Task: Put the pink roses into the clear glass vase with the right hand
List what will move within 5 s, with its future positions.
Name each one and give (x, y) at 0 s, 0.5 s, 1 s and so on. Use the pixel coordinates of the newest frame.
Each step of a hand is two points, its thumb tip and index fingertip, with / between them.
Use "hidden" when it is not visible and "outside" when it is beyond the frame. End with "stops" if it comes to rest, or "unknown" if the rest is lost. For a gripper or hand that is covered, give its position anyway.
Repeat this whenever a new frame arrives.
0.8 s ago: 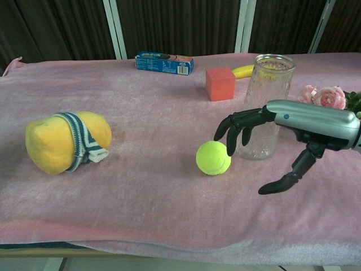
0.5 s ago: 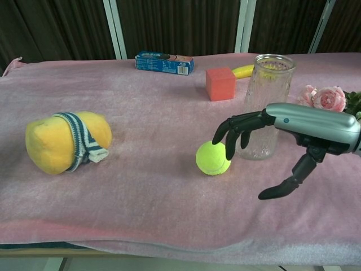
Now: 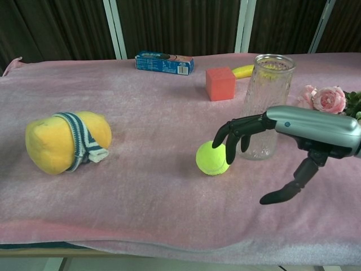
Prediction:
pink rose bouquet: (331, 112) (331, 112) (331, 112) (331, 112) (331, 112) (330, 113) (331, 117) (346, 87) hidden hidden (328, 24)
right robot hand: (261, 202)/(229, 164) (301, 212)/(267, 169) (360, 152)/(345, 99) outside outside (340, 125)/(316, 79) (324, 137)/(310, 95) outside outside outside outside

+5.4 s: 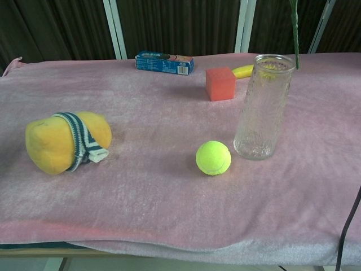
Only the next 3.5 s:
pink rose bouquet: (295, 25) (284, 24) (272, 17) (280, 21) (295, 33) (291, 34) (285, 35) (283, 36)
right robot hand: outside outside outside outside (274, 8)/(287, 3) (275, 24)/(288, 12) (300, 42)/(319, 21) (331, 54)/(359, 27)

